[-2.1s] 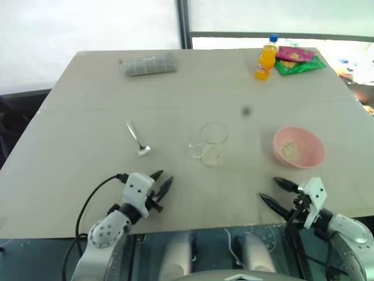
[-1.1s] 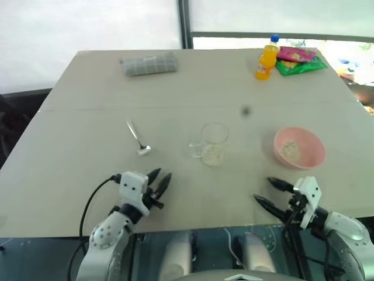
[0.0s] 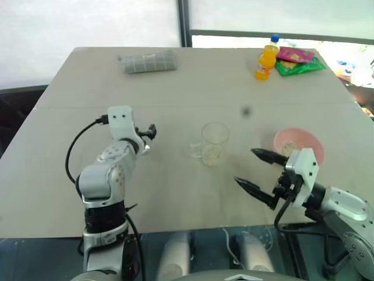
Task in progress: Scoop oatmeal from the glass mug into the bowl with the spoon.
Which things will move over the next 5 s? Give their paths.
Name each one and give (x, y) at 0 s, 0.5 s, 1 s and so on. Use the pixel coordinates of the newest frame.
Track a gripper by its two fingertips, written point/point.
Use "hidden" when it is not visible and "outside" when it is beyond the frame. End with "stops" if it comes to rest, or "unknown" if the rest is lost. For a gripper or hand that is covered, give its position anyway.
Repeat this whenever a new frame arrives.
metal spoon: (138, 140) hidden hidden hidden (164, 73) (209, 81) (230, 74) (251, 67) (281, 61) (299, 58) (302, 60)
left gripper: (126, 135)/(144, 136) (128, 137)/(142, 137) (131, 138)/(140, 139) (136, 127)/(141, 127) (159, 76)/(164, 78) (203, 81)/(206, 85) (183, 86)/(190, 91) (162, 90)/(173, 96) (158, 122)/(170, 129) (174, 143)/(185, 150) (181, 141)/(192, 148)
right gripper: (251, 150)/(234, 177) (251, 146)/(234, 172) (252, 142)/(234, 168) (256, 131)/(236, 154) (266, 89)/(245, 98) (242, 51)/(228, 52) (264, 49)/(255, 49) (287, 48)/(281, 46) (317, 48)/(313, 46) (335, 48)/(331, 46) (338, 50)/(334, 49)

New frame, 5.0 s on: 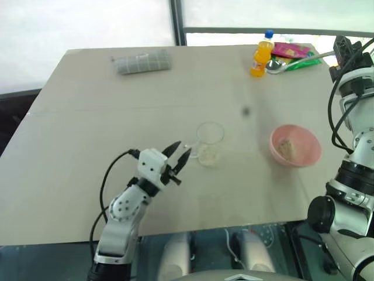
metal spoon: (302, 60) (294, 73) (283, 85) (270, 82) (243, 74) (230, 95) (224, 111) (234, 109) (255, 101) (273, 97) (280, 98)
glass mug: (212, 145) (212, 145) (208, 149) (202, 145) (199, 118) (207, 116) (213, 116) (216, 117) (224, 116) (231, 114) (237, 117)
left gripper: (181, 141)/(192, 148) (183, 136)/(193, 146) (186, 136)/(192, 145) (189, 126)/(190, 132) (190, 97)/(191, 102) (199, 94)/(200, 98) (205, 93)/(206, 98) (209, 94)/(210, 98) (216, 94)/(217, 98) (222, 93)/(223, 97) (228, 95)/(228, 100)
right gripper: (338, 50)/(334, 49) (329, 64)/(325, 62) (317, 76)/(313, 75) (304, 68)/(299, 66) (276, 47)/(271, 42) (250, 69)/(244, 66) (233, 88)/(228, 89) (252, 85)/(248, 83) (282, 84)/(278, 80) (307, 81)/(303, 78) (317, 87)/(313, 84)

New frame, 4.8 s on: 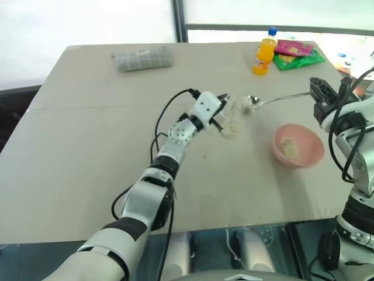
metal spoon: (278, 99) (282, 97) (317, 104) (339, 126) (334, 131) (314, 119) (286, 77) (223, 88) (217, 101) (211, 114) (208, 119)
glass mug: (237, 116) (237, 118) (242, 118) (244, 119) (233, 116) (224, 115) (210, 113) (201, 117) stops
left gripper: (227, 94)/(228, 98) (228, 97)/(228, 101) (233, 97)/(234, 102) (236, 98)/(237, 102) (223, 97)/(224, 101) (210, 98)/(212, 102) (194, 95)/(197, 100) (182, 101)/(187, 105) (180, 104)/(188, 109) (177, 108)/(189, 113) (173, 110)/(186, 117)
right gripper: (314, 86)/(310, 83) (321, 88)/(317, 85) (361, 102)/(356, 100) outside (363, 113)/(359, 110) (328, 93)/(323, 92) (319, 50)/(314, 46) (242, 57)/(235, 55) (242, 63)/(231, 62) (243, 68)/(226, 70) (248, 80)/(229, 83)

